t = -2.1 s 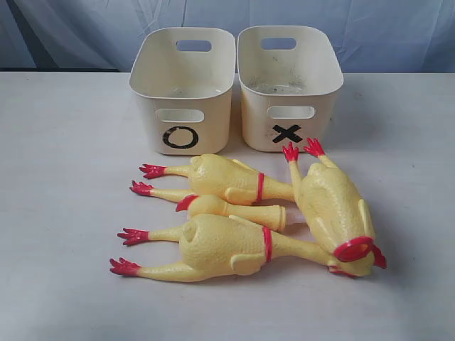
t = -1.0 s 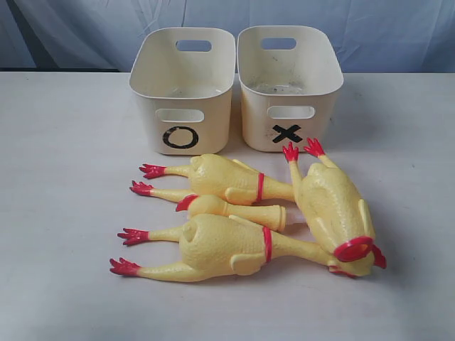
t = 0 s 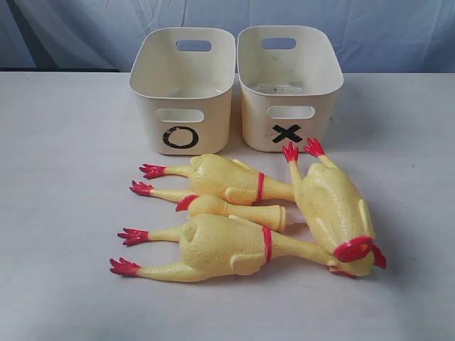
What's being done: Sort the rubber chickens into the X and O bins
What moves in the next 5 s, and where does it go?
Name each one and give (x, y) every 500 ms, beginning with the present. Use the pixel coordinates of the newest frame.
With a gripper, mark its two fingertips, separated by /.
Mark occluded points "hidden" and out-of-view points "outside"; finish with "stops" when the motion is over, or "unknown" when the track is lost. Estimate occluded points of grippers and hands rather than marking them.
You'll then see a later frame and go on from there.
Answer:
robot's right gripper: outside outside outside outside (446, 174)/(448, 173) outside (401, 231)/(403, 226) (375, 263)/(389, 215) (340, 274)/(376, 252) (311, 270)/(352, 279) (319, 244)/(352, 265)

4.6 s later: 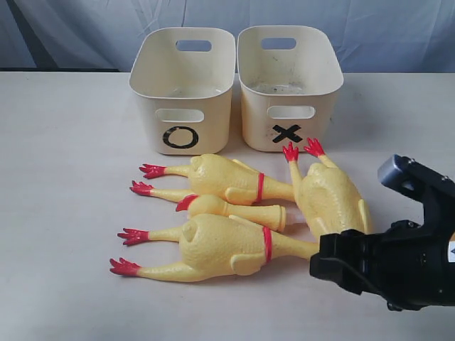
headless rubber chicken body: (333, 204) (332, 202) (331, 201) (330, 200) (330, 193) (330, 187) (334, 164) (343, 110) (343, 65) (318, 37) (294, 27)
robot's right gripper: (312, 267)/(351, 279) (322, 242)/(355, 265) (332, 217)/(358, 244) (333, 219)/(358, 247) (347, 190)/(368, 221) (360, 202)/(362, 206) (356, 186)/(358, 189) (369, 127)/(370, 131) (370, 45)/(372, 48) (311, 46)/(315, 46) (273, 32)/(276, 31)

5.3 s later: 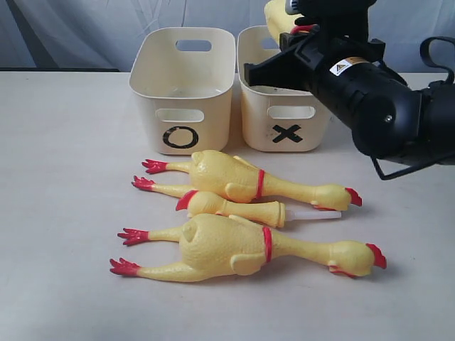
headless rubber chicken body: (296, 34) (292, 50) (294, 65) (295, 61) (290, 52) (282, 40) (288, 51) (292, 59) (296, 67) (292, 74) (289, 76)
robot's right gripper: (283, 41)/(287, 40) (281, 59)/(284, 58) (264, 57)/(306, 48) (269, 31)/(314, 22) (280, 21)/(311, 23) (254, 4)/(285, 6) (276, 21)/(280, 22) (252, 20)/(305, 23) (283, 12)/outside (286, 12)/outside (305, 109)/(305, 108)

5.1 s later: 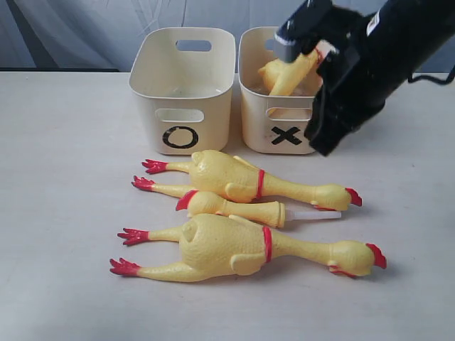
whole yellow rubber chicken: (240, 251) (240, 251) (240, 251) (239, 250) (238, 249) (218, 217) (229, 85) (229, 52) (205, 48) (189, 50) (174, 53)
robot's right gripper: (310, 137)/(310, 137) (330, 227)/(337, 195) (319, 242)/(322, 212) (308, 256)/(312, 216) (307, 262)/(308, 247) (294, 244)/(296, 231) (245, 135)/(255, 129) (213, 62)/(223, 66) (185, 49)/(194, 56) (171, 55)/(179, 64) (157, 74)/(165, 84)

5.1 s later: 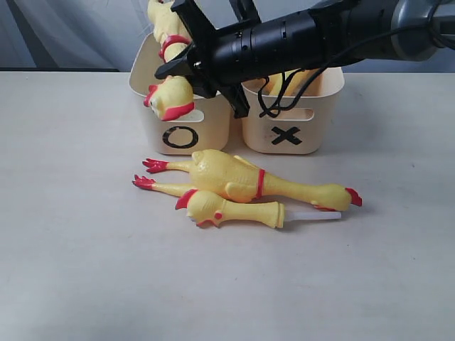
whole yellow rubber chicken: (171, 54) (170, 70) (180, 60) (175, 81) (174, 86) stops
robot's right gripper: (157, 74)/(165, 84) (152, 70)/(173, 98) (159, 52)/(180, 81) (148, 24)/(178, 69) (141, 6)/(181, 47) (203, 32)/(253, 33) (264, 97)/(310, 79) (293, 187)/(335, 165) (322, 232)/(364, 204) (326, 239)/(371, 211) (328, 241)/(374, 213)

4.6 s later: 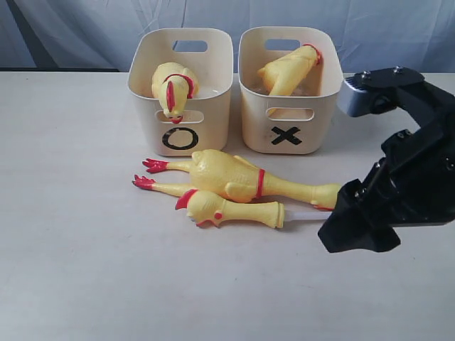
rubber chicken head with white tube: (242, 211) (242, 211) (242, 211) (242, 211) (242, 211) (242, 215) (244, 217) (253, 164) (268, 75) (289, 36) (286, 56)
robot's left gripper: outside (27, 15)/(39, 17) (198, 141)/(202, 151) (249, 186)/(251, 222) (261, 195)/(264, 225) (254, 211)/(257, 239) (258, 228)/(259, 242) (266, 166)/(271, 180) (282, 42)/(293, 51) (306, 10)/(317, 17) (304, 11)/(316, 15)
robot's right gripper: (324, 241)/(369, 215) (329, 239)/(375, 211) (370, 226)/(424, 201) (372, 225)/(427, 200) (372, 225)/(427, 200) (372, 224)/(427, 199) (371, 225)/(426, 201) (384, 221)/(442, 199) (399, 228)/outside stops

